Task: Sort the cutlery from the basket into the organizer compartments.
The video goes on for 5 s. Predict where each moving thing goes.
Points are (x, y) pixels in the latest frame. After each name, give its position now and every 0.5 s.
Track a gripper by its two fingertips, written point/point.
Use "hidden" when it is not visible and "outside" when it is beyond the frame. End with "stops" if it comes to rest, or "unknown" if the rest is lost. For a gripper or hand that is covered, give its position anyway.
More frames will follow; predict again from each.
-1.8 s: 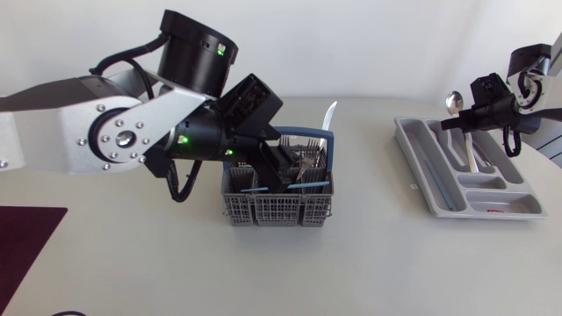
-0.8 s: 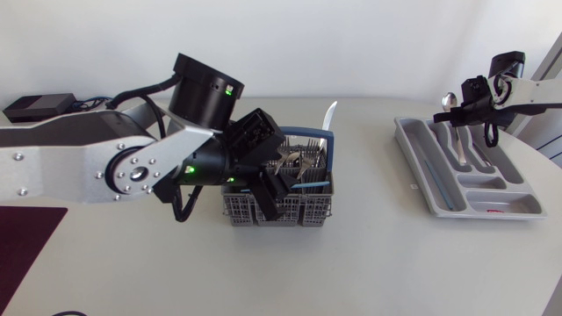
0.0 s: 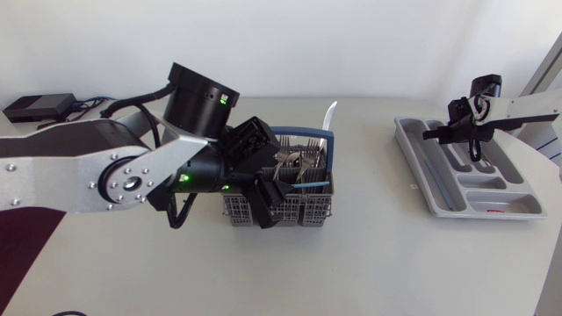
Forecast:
robot's left gripper: (277, 169)/(292, 197) (276, 169)/(291, 197) (276, 176)/(289, 205) (262, 178)/(276, 208) (256, 181)/(269, 211) (252, 185)/(265, 216) (251, 187)/(262, 219) (249, 190)/(261, 222) (247, 192)/(258, 224) stops
robot's right gripper: (440, 142)/(444, 142) (442, 133)/(458, 132) (398, 138)/(414, 129) (334, 173)/(345, 155) (308, 198)/(315, 178) (292, 197)/(298, 178) (288, 191)/(293, 174) (287, 191)/(291, 176) (287, 192)/(290, 178) (290, 193)/(291, 180) (288, 193)/(289, 187)

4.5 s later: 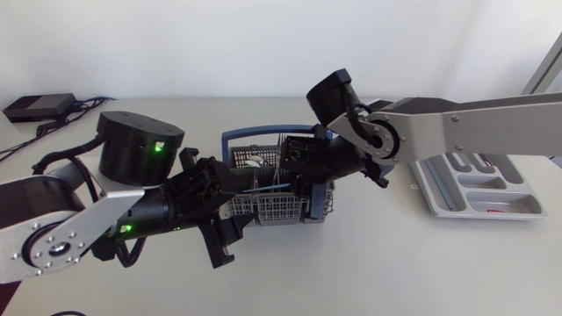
blue chopstick: (285, 185) (285, 186) (284, 186) (284, 186) (326, 190) (402, 167) (457, 154) (451, 159) (438, 176) (435, 180) (435, 180)
robot's left gripper: (245, 190)/(257, 222) (245, 188)/(256, 220) (243, 188)/(255, 221) (240, 185)/(252, 218) (233, 180)/(247, 215) (239, 184)/(252, 219) (243, 183)/(256, 217) (245, 183)/(258, 216) (247, 182)/(260, 214) (251, 184)/(265, 215) (263, 172)/(280, 198)
robot's right gripper: (290, 193)/(291, 180) (288, 193)/(289, 187) (287, 190)/(287, 189) (288, 189)/(288, 189) (313, 192)/(313, 191) (397, 174)/(398, 173) (458, 154)/(459, 154) (447, 156)/(447, 156) (427, 170)/(428, 170) (422, 172)/(437, 171) (431, 156)/(454, 154)

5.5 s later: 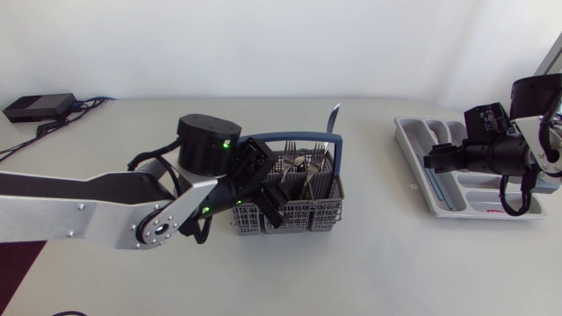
metal fork with square-ended handle: (284, 176) (284, 175) (284, 172) (284, 170) (284, 169) (284, 169) (287, 179) (280, 161) (276, 144) (287, 148) (297, 162)
robot's left gripper: (274, 168)/(292, 190) (279, 159)/(299, 178) (278, 159)/(298, 176) (284, 156)/(298, 167) (287, 159)/(290, 162) (291, 161)/(291, 162) (298, 174)/(298, 174) (290, 145)/(290, 145) (287, 128)/(287, 128) (308, 134)/(308, 134) (323, 151)/(323, 151)
robot's right gripper: (427, 158)/(451, 155) (423, 163)/(447, 159) (420, 166)/(444, 162) (419, 166)/(443, 162) (416, 167)/(440, 162) (415, 169)/(439, 165) (415, 168)/(439, 163) (409, 170)/(432, 164) (403, 165)/(427, 157) (378, 169)/(399, 157) (346, 184)/(360, 168)

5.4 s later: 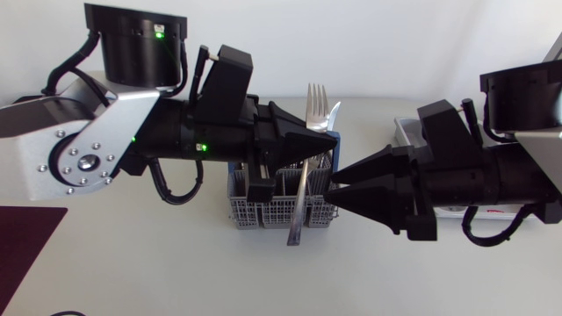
metal fork with square-ended handle: (306, 163) (314, 164) (317, 164) (319, 164) (331, 155) (373, 133) (433, 126) (455, 123) (471, 128) (475, 145) (475, 146)
robot's left gripper: (336, 153)/(336, 153) (346, 151)/(346, 151) (352, 157)/(352, 157) (351, 151)/(357, 161) (331, 138)/(351, 171) (291, 135)/(311, 162) (275, 134)/(303, 163) (280, 143)/(308, 176) (284, 153)/(311, 187) stops
robot's right gripper: (321, 199)/(330, 180) (302, 207)/(309, 188) (300, 200)/(301, 196) (301, 197)/(302, 197) (310, 188)/(310, 188) (351, 163)/(351, 163) (424, 144)/(424, 144) (453, 132)/(453, 132) (474, 132)/(474, 132) (471, 147)/(471, 147) (462, 151)/(474, 150)

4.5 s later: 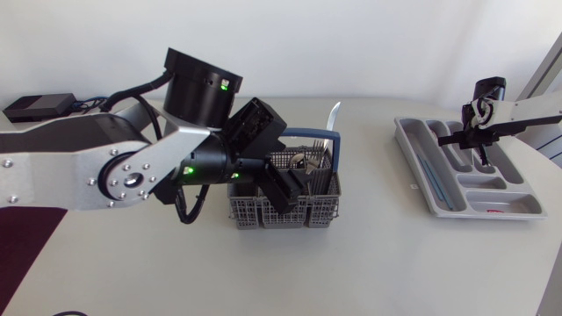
robot's left gripper: (284, 154)/(311, 188) (284, 155)/(311, 189) (279, 151)/(306, 185) (286, 158)/(311, 189) (291, 161)/(313, 191) (282, 162)/(303, 191) (297, 161)/(316, 183) (303, 156)/(320, 171) (306, 163)/(320, 174) (313, 167)/(315, 169) (309, 180)/(309, 180)
robot's right gripper: (471, 147)/(471, 147) (462, 151)/(474, 150) (473, 128)/(498, 126) (437, 133)/(464, 128) (383, 153)/(408, 144) (349, 170)/(373, 159) (350, 172)/(373, 162) (353, 173)/(376, 163) stops

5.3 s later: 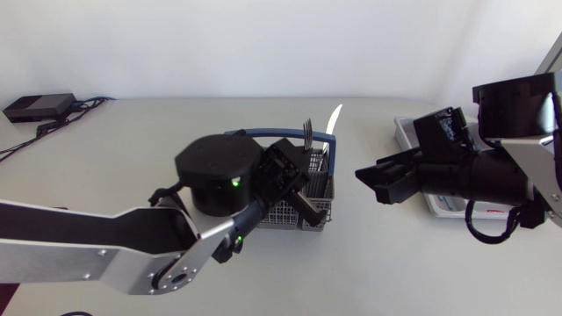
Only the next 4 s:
metal fork with rounded handle: (300, 166) (303, 161) (306, 157) (308, 152) (311, 160) (312, 163) (336, 149) (376, 125) (415, 102)
robot's left gripper: (310, 155)/(310, 155) (320, 154)/(320, 154) (325, 136)/(325, 136) (330, 145)/(330, 145) (334, 150)/(334, 150) (335, 152)/(335, 152) (336, 154)/(338, 158) (324, 128)/(340, 161) (282, 132)/(299, 167)
robot's right gripper: (354, 176)/(377, 165) (351, 177)/(372, 165) (339, 182)/(355, 165) (315, 195)/(325, 171) (304, 192)/(310, 171) (297, 195)/(299, 185) (297, 193)/(297, 192) (315, 188)/(315, 188) (398, 126)/(398, 126)

